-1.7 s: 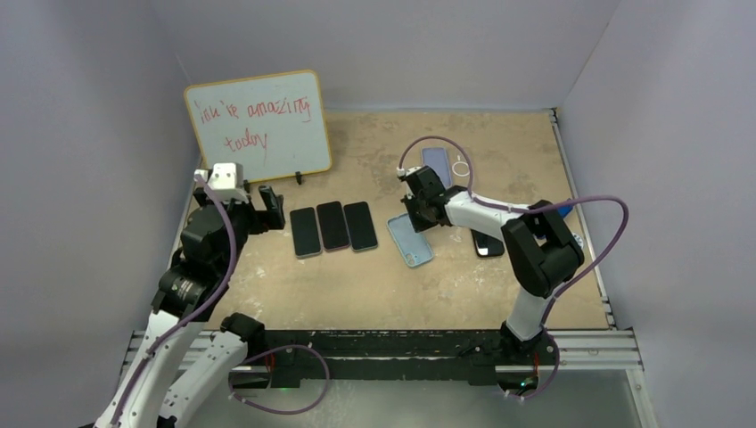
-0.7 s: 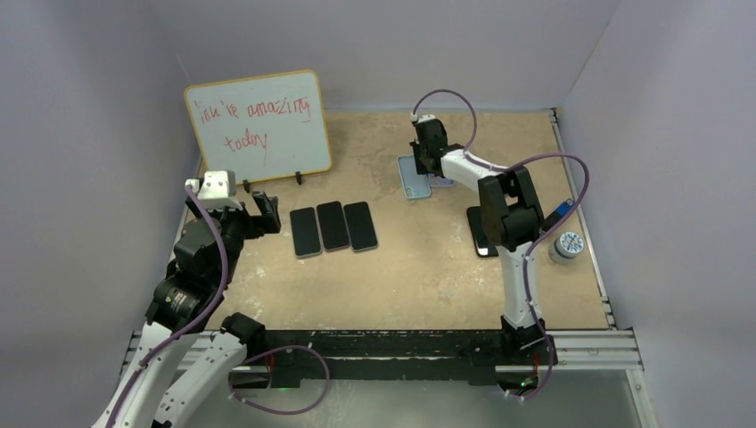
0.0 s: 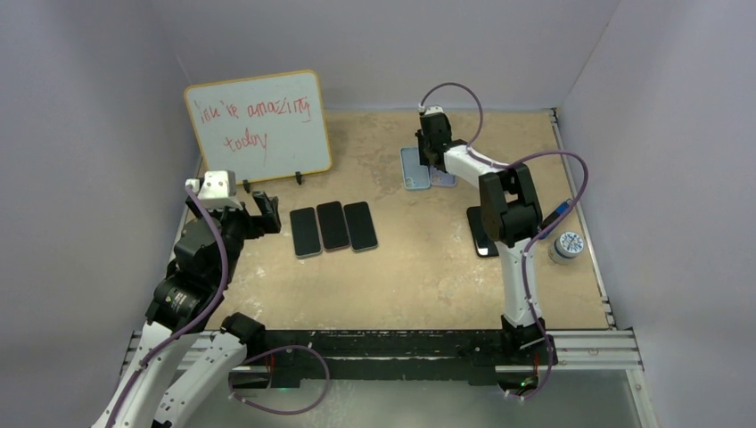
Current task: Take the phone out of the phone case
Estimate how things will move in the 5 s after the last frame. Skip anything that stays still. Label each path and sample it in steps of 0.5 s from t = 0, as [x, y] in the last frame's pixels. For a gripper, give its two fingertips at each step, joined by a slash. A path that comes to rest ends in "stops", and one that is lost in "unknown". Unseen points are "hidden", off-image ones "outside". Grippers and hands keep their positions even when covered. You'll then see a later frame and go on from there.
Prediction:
black phone in black case: [486, 231] [486, 231] [486, 231] [486, 231] [486, 231] [486, 231] [486, 231] [480, 231] [470, 232] [458, 233] [440, 235]
robot's left gripper: [234, 198]/[276, 197] [234, 198]/[276, 197] [234, 198]/[275, 197] [234, 198]/[276, 197] [234, 198]/[276, 197] [237, 199]/[278, 198] [240, 199]/[281, 199] [241, 199]/[282, 200] [243, 200]/[284, 200] [247, 200]/[288, 201] [293, 210]/[327, 214]
robot's right gripper: [426, 157]/[432, 156] [428, 156]/[444, 154] [425, 156]/[455, 150] [428, 155]/[457, 147] [431, 159]/[459, 151] [464, 181]/[496, 182] [471, 220]/[501, 227] [468, 226]/[499, 231] [462, 234]/[492, 235] [451, 236]/[474, 233] [430, 239]/[452, 235]

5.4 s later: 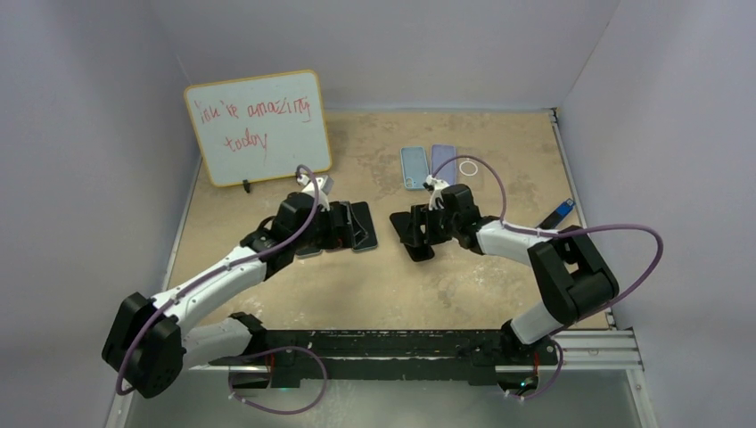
black phone in black case: [412, 236] [407, 243] [404, 247] [403, 248] [399, 243] [390, 235] [382, 228] [380, 218] [385, 213] stops
robot's left gripper: [339, 234]/[366, 234] [364, 240]/[388, 236] [378, 239]/[396, 234] [391, 239]/[401, 236] [396, 234]/[400, 233] [379, 223]/[383, 222] [371, 213]/[374, 213] [369, 206]/[371, 205] [372, 201]/[373, 199] stops
robot's right gripper: [402, 239]/[421, 236] [396, 247]/[412, 245] [394, 250]/[409, 248] [393, 250]/[408, 248] [396, 248]/[410, 246] [401, 238]/[419, 230] [401, 240]/[417, 230] [399, 242]/[411, 232] [393, 244]/[401, 233] [389, 242]/[393, 234] [389, 240]/[390, 237]

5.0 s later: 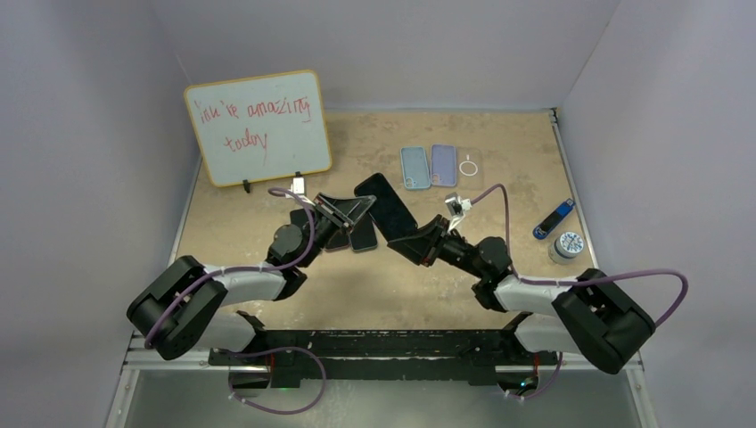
black phone in black case: [386, 207] [389, 206] [385, 206] [382, 214] [379, 222] [377, 229] [377, 233] stops
robot's left gripper: [375, 198]/[375, 197] [377, 199]/[377, 197] [374, 196]/[375, 195] [372, 198]/[372, 198] [362, 202]/[362, 203] [371, 215]/[371, 216] [372, 221]/[373, 223] [378, 223]/[378, 226] [379, 224]/[379, 226] stops
robot's right gripper: [389, 240]/[391, 237] [392, 240]/[395, 235] [388, 243]/[390, 238] [386, 244]/[387, 241] [389, 258]/[394, 240] [388, 267]/[390, 248] [386, 261]/[387, 259] [383, 258]/[383, 257] [384, 264]/[384, 259] stops

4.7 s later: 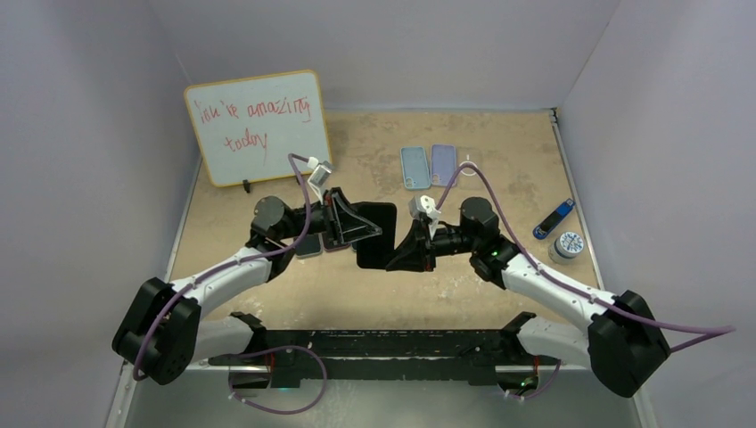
robot's left gripper: [381, 226]/[381, 227] [382, 227]/[382, 229] [380, 226]/[380, 228] [379, 221]/[380, 222] [379, 219]/[380, 220] [375, 218]/[376, 217] [360, 211]/[362, 210] [365, 216]/[367, 214] [368, 217]/[370, 216] stops
robot's right gripper: [385, 265]/[385, 262] [384, 264]/[384, 261] [382, 261]/[381, 258] [382, 256]/[382, 253] [379, 239]/[382, 229] [386, 236]/[402, 218] [379, 240]/[401, 223] [369, 250]/[391, 235] [365, 254]/[388, 238] stops

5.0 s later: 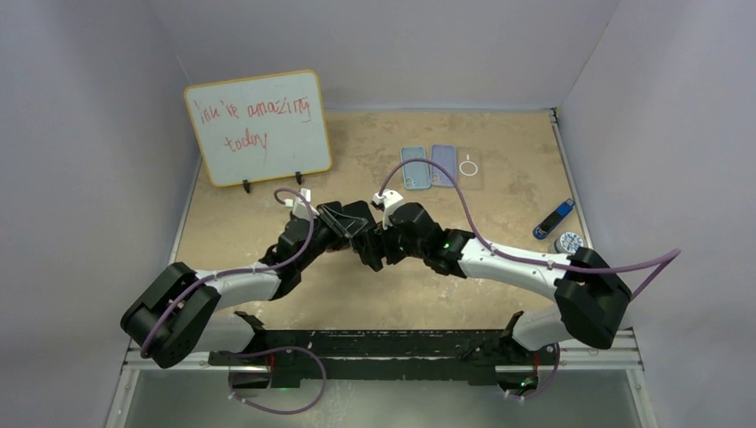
black phone in black case: [366, 233] [375, 241] [385, 245] [393, 249] [399, 253] [395, 254] [390, 260] [392, 258] [395, 256] [393, 250] [383, 239]
robot's left gripper: [365, 222]/[367, 220] [374, 232]/[376, 230] [391, 240]/[396, 236] [392, 250]/[398, 247] [391, 255]/[396, 253] [388, 258]/[390, 256] [380, 269]/[382, 268] [385, 267]/[390, 264] [393, 260]/[396, 258] [393, 258]/[396, 257] [378, 238]/[380, 237]
robot's right gripper: [363, 256]/[384, 242] [372, 263]/[392, 251] [391, 264]/[409, 257] [398, 267]/[416, 264] [397, 266]/[414, 265] [396, 266]/[411, 265] [408, 264]/[408, 264] [404, 264]/[412, 262] [403, 265]/[412, 263] [398, 265]/[415, 257] [388, 274]/[404, 248]

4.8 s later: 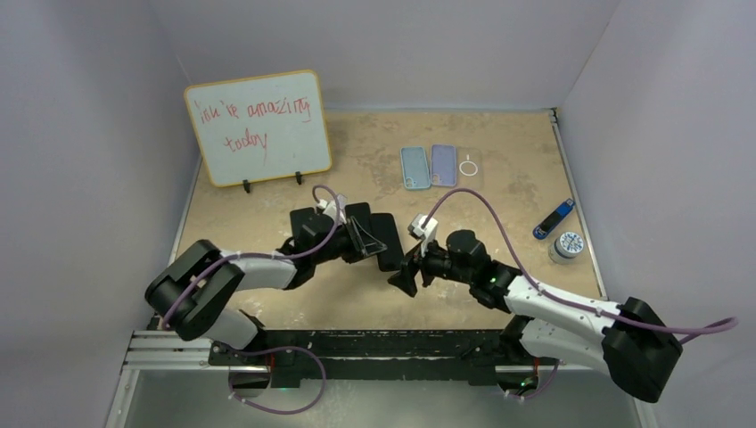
black phone in black case: [386, 242] [376, 232] [376, 234] [376, 233] [373, 231] [376, 224] [379, 232] [381, 238] stops
robot's left gripper: [383, 248]/[385, 246] [370, 237]/[373, 236] [371, 240]/[373, 239] [371, 240]/[373, 238] [369, 239]/[371, 237] [372, 233]/[373, 231] [376, 238]/[378, 237] [376, 243]/[379, 242] stops
robot's right gripper: [389, 277]/[405, 255] [383, 269]/[394, 243] [382, 267]/[388, 247] [381, 263]/[385, 249] [379, 258]/[383, 247] [380, 250]/[384, 239] [377, 258]/[383, 241] [380, 251]/[403, 233] [391, 259]/[412, 252] [388, 258]/[400, 255] [391, 256]/[403, 253]

